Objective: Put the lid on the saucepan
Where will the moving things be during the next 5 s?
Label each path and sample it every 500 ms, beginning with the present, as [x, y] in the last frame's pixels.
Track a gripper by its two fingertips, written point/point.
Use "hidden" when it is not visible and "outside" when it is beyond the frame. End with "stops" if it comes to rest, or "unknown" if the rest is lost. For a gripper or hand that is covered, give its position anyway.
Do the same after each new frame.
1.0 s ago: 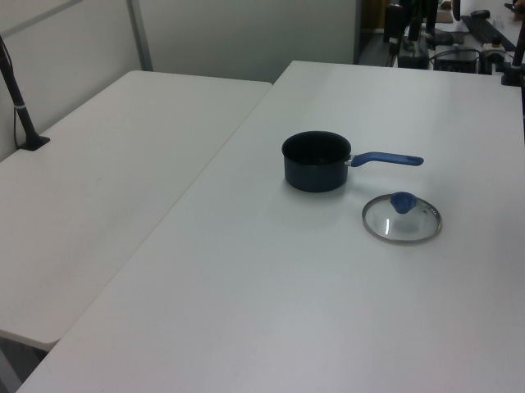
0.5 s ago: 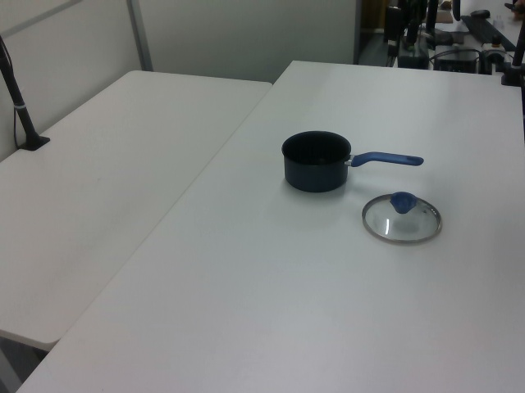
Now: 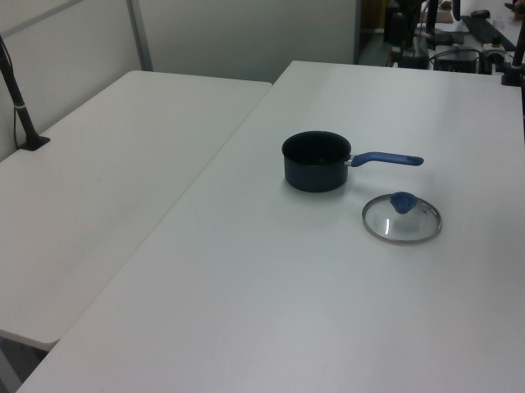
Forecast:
glass lid with blue knob: [402, 217] [402, 217] [402, 217] [402, 217] [402, 217] [398, 216] [378, 188] [359, 164] [335, 121] [308, 122] [308, 135]
gripper: [408, 47]/[395, 61] [419, 98]/[422, 115] [420, 159]/[420, 182] [402, 184]/[395, 206] [407, 199]/[401, 222] [405, 202]/[401, 218] [388, 176]/[382, 190] [373, 156]/[362, 163] [352, 113]/[337, 113] [323, 112]/[309, 115] [319, 124]/[308, 131]

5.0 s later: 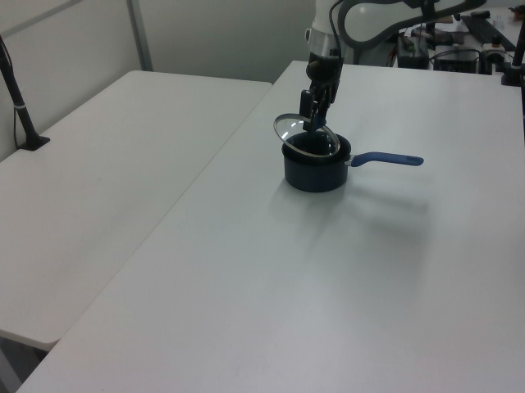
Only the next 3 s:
glass lid with blue knob: [308, 135] [309, 140] [311, 145] stops
gripper: [319, 124]/[308, 131] [320, 127]/[310, 138] [322, 124]/[308, 140] [328, 109]/[314, 125] [378, 64]/[363, 80] [406, 48]/[394, 64] unknown

